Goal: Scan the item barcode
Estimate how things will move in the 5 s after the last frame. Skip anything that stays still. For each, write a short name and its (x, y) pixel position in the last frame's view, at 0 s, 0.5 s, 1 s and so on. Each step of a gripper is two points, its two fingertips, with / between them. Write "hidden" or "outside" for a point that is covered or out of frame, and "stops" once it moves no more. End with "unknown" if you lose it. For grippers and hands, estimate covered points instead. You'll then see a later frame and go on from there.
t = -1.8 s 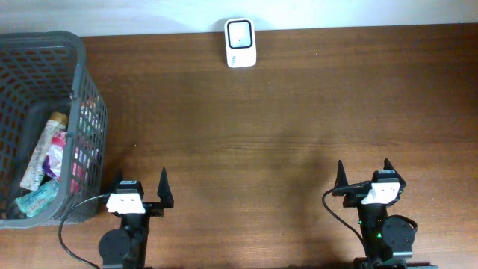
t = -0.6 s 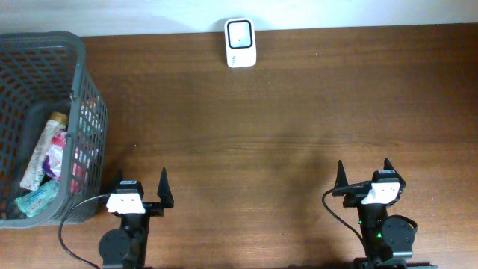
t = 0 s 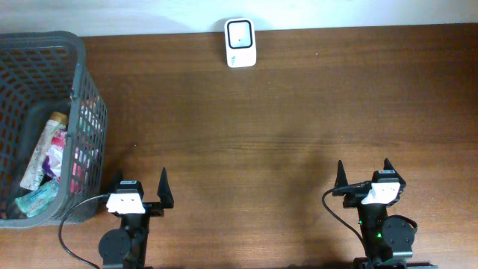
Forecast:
red and purple packet: (63, 158) (63, 158) (63, 158) (63, 158) (63, 158) (63, 158) (51, 146) (38, 134) (147, 120) (259, 110) (262, 112)
left gripper: (119, 170)/(164, 168) (103, 138)/(159, 145) (100, 102)/(156, 113) (128, 63)/(147, 64) (83, 84)/(102, 90) (39, 106)/(57, 117) (33, 111)/(51, 114) (28, 116)/(45, 111) (141, 113)/(158, 111) (243, 97)/(260, 99) (153, 60)/(171, 59)

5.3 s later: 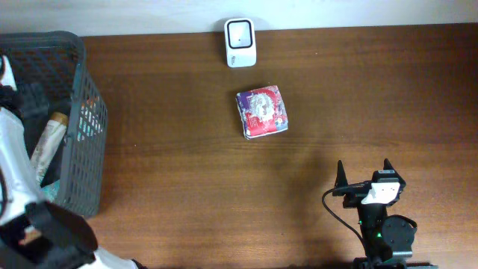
red and purple packet: (262, 112) (262, 112) (262, 112) (262, 112) (276, 112) stops
white tube with gold cap: (43, 152) (43, 152) (9, 84) (226, 114) (246, 117) (242, 119) stops
small orange tissue pack: (90, 105) (90, 105) (90, 105) (90, 105) (90, 105) (90, 105) (90, 105) (90, 105) (41, 97) (117, 73) (200, 85)
left gripper: (26, 91)/(43, 94) (43, 140)/(60, 145) (0, 79)/(3, 90) (220, 107)/(233, 108) (240, 118)/(261, 123) (214, 61)/(235, 63) (67, 61)/(87, 74) (59, 88)/(72, 100) (28, 86)/(33, 103) (105, 56)/(109, 82) (189, 45)/(200, 69)

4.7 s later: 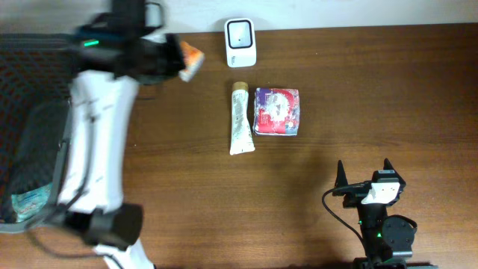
small orange tissue pack: (189, 61) (207, 101) (214, 117) (214, 117) (214, 117) (214, 117) (211, 117) (207, 117) stops
small teal tissue pack: hidden (84, 135) (84, 135) (84, 136) (109, 100) (161, 68) (218, 120) stops
left gripper: (175, 40)/(181, 69) (198, 48)/(212, 69) (93, 61)/(110, 77) (44, 100)/(58, 115) (90, 84)/(102, 108) (146, 54)/(162, 79) (204, 107)/(224, 107) (138, 60)/(160, 79) (46, 44)/(67, 72) (44, 137)/(58, 132) (37, 178)/(52, 166)

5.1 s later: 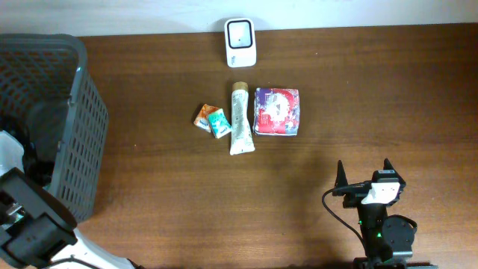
small orange tissue pack: (207, 117) (207, 117) (207, 117) (207, 117) (204, 121) (192, 134) (189, 134) stops
small teal tissue pack: (219, 123) (219, 123) (219, 123) (219, 123) (218, 127) (214, 146) stops
teal wipes pouch: (33, 203) (33, 203) (45, 122) (168, 53) (219, 97) (213, 118) stops
left gripper: (36, 184)/(51, 172) (34, 190)/(49, 179) (38, 115)/(43, 130) (162, 48)/(175, 71) (212, 100)/(229, 98) (189, 98)/(215, 101) (108, 34)/(126, 60) (26, 28)/(52, 56) (10, 30)/(40, 58) stops
right gripper: (340, 160)/(387, 158) (340, 160)/(387, 158) (340, 160)/(387, 158) (340, 160)/(387, 158) (340, 160)/(387, 158) (340, 160)/(387, 158) (340, 160)/(387, 158) (340, 160)/(387, 158) (367, 158)/(429, 143) (311, 90)/(339, 94) (291, 105)/(310, 112)

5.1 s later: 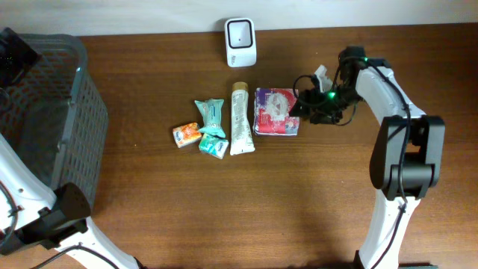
red and purple packet: (276, 112) (290, 102) (279, 111) (268, 121) (261, 126) (271, 126) (282, 126) (277, 116) (268, 103) (259, 90) (288, 94)
right gripper: (290, 113)/(309, 120) (298, 109)/(305, 111) (295, 106)/(312, 110) (291, 103)/(320, 109) (272, 132)/(287, 136) (280, 129)/(295, 136) (289, 127)/(303, 136) (285, 116)/(297, 125) (278, 104)/(287, 112) (270, 92)/(278, 99) (288, 101)/(297, 106)

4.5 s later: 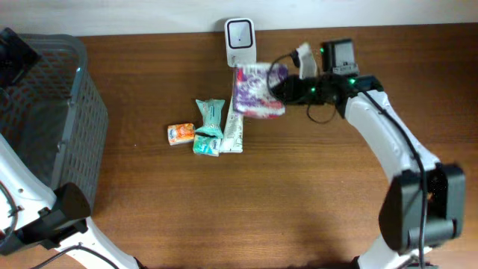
red and purple packet: (259, 90) (288, 94) (318, 98) (304, 119) (284, 117) (314, 107) (377, 90) (440, 74) (453, 88) (453, 96) (453, 96)
right gripper: (270, 92)/(278, 99) (288, 101)/(297, 106) (307, 110)/(315, 113) (286, 128)/(301, 127) (285, 120)/(296, 122) (323, 106)/(333, 111) (389, 87)/(397, 97) (454, 68)/(461, 83) (357, 61)/(380, 75) (252, 91)/(277, 94) (234, 110)/(249, 111)

